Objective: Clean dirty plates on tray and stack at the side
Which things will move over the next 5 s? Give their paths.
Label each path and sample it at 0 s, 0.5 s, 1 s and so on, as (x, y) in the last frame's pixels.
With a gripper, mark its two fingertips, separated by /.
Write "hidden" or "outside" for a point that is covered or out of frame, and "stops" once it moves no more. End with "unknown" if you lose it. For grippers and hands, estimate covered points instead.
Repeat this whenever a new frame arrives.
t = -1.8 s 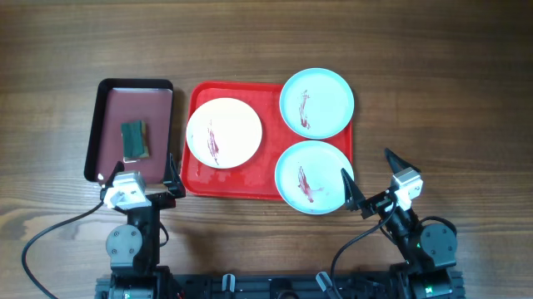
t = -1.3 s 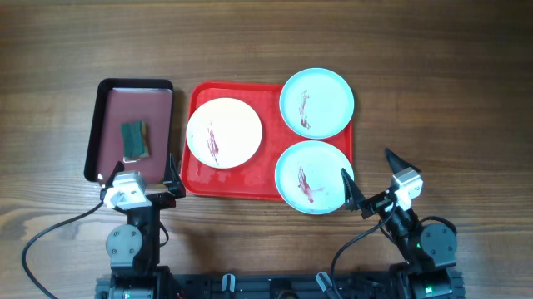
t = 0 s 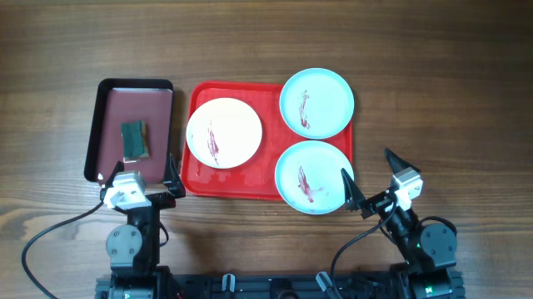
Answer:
robot's left gripper: (123, 162)/(167, 155) (130, 163)/(172, 156) (132, 154)/(174, 148) (121, 134)/(168, 119) (137, 129)/(179, 113) (88, 136)/(126, 110) (83, 135)/(121, 109) (111, 143)/(142, 124) (127, 138)/(154, 127) (142, 141)/(143, 140) (142, 129)/(142, 129)
robot's right gripper: (344, 169)/(384, 150) (343, 169)/(381, 151) (345, 150)/(386, 128) (321, 98)/(357, 85) (258, 105)/(286, 96) (258, 131)/(274, 131) (255, 132)/(260, 132) (258, 132)/(258, 132) stops

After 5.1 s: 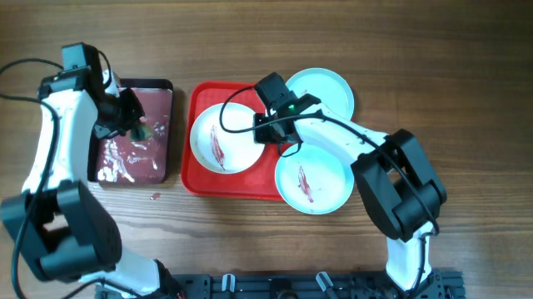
white plate: (227, 138) (229, 138) (227, 139) (223, 139) (224, 137) (226, 136) (225, 137) (224, 142) (224, 139) (222, 147) (223, 141)
green sponge: (139, 130) (138, 130) (146, 129) (186, 124) (201, 143) (226, 148) (217, 142) (222, 152) (237, 139) (220, 150) (239, 128)
robot's left gripper: (138, 123)/(138, 123) (138, 123)/(138, 123) (138, 123)/(138, 123) (190, 113)/(190, 113) (203, 143)/(203, 143) (228, 139)/(228, 139) (219, 128)/(219, 127) (225, 147)/(225, 147) (231, 130)/(231, 130) (218, 155)/(218, 155) (242, 127)/(242, 127)

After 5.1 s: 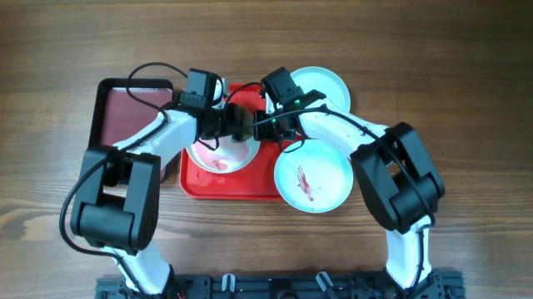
white plate: (223, 140) (220, 135) (222, 134) (227, 130) (230, 129) (232, 127) (229, 131) (229, 131) (228, 132) (227, 140) (229, 133)
green sponge: (242, 124) (207, 130) (207, 130) (209, 131) (212, 140) (243, 131) (237, 130) (244, 133) (231, 128) (234, 146) (244, 136)
robot's left gripper: (238, 123)/(238, 123) (205, 125)/(205, 125) (205, 123)/(205, 123) (206, 124)/(206, 124) (208, 136)/(208, 136) (243, 126)/(243, 126) (233, 118)/(233, 118) (245, 133)/(245, 133) (225, 118)/(225, 118) (223, 141)/(223, 141) (247, 133)/(248, 133)
robot's right gripper: (257, 135)/(257, 135) (254, 130)/(255, 130) (251, 120)/(253, 120) (263, 132)/(263, 132) stops

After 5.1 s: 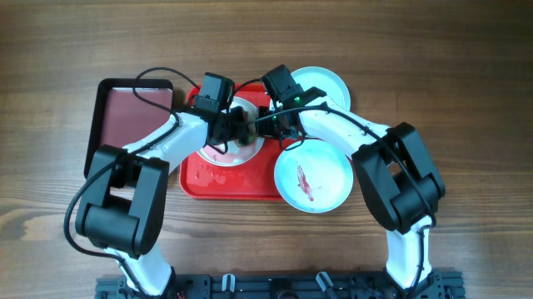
white plate: (229, 131) (230, 130) (231, 128) (236, 116) (243, 101) (242, 106) (235, 135) (233, 144) (232, 140) (229, 128) (228, 120)
green sponge: (246, 134) (212, 127) (178, 121) (160, 120) (155, 120) (155, 120) (156, 120) (157, 120) (162, 120) (175, 119) (193, 123)
robot's left gripper: (241, 129)/(241, 129) (206, 132)/(206, 132) (172, 112)/(172, 112) (150, 113)/(150, 113) (150, 113)/(150, 113) (150, 113)/(150, 113) (151, 113)/(151, 113) (153, 113)/(153, 113) (153, 112)/(153, 112) (154, 112)/(155, 112) (202, 116)/(202, 115)
robot's right gripper: (262, 131)/(263, 131) (262, 131)/(263, 131) (267, 124)/(267, 124) (267, 111)/(267, 111) (269, 98)/(269, 98) (263, 111)/(263, 111) (270, 129)/(271, 129) (252, 113)/(269, 110) (245, 116)/(262, 110) (254, 125)/(255, 125) (263, 123)/(264, 123)

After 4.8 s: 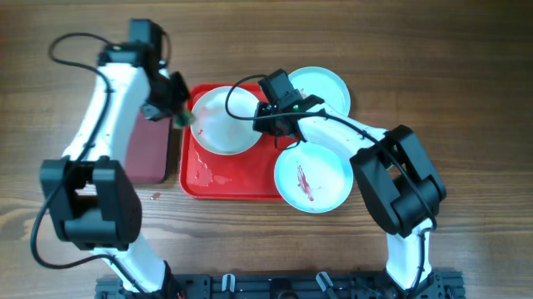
white plate: (227, 120) (230, 120) (230, 118) (230, 118) (230, 119) (232, 121) (236, 128) (241, 135) (250, 109) (260, 98) (305, 95)
green sponge: (183, 118) (213, 133) (208, 121) (212, 122) (215, 124) (209, 127) (187, 132) (166, 138) (177, 140) stops
robot's left gripper: (182, 110)/(182, 110) (213, 127)/(213, 127) (207, 112)/(207, 112) (211, 99)/(211, 99) (213, 120)/(213, 120) (190, 106)/(190, 106) (190, 105)/(190, 105) (156, 131)/(157, 130) (169, 130)/(170, 130) stops
robot's right gripper: (263, 123)/(263, 123) (263, 123)/(263, 123) (263, 123)/(263, 123) (263, 123)/(263, 123) (263, 123)/(263, 123) (262, 123)/(262, 123) (262, 124)/(263, 124) (277, 127)/(277, 127) (277, 108)/(277, 108) (284, 95)/(285, 95) (272, 95)/(272, 95)

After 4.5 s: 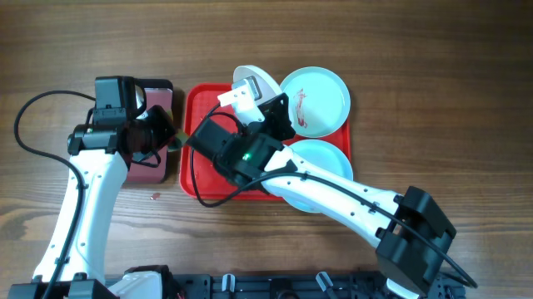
white plate: (260, 98) (305, 95) (349, 91) (390, 99) (394, 115) (399, 132) stops
light blue plate: (313, 176) (313, 176) (313, 176) (313, 176) (313, 176) (313, 176) (313, 176) (297, 176) (271, 177) (247, 166) (232, 155)
robot's right gripper: (284, 95)/(285, 95) (272, 95)/(272, 95) (310, 86)/(310, 86) (436, 127)/(436, 127) (423, 157)/(430, 164) (391, 127)/(403, 133) (345, 173)/(357, 175) (349, 175)/(358, 175) (333, 177)/(334, 177) (270, 159)/(271, 159) (259, 141)/(271, 141)

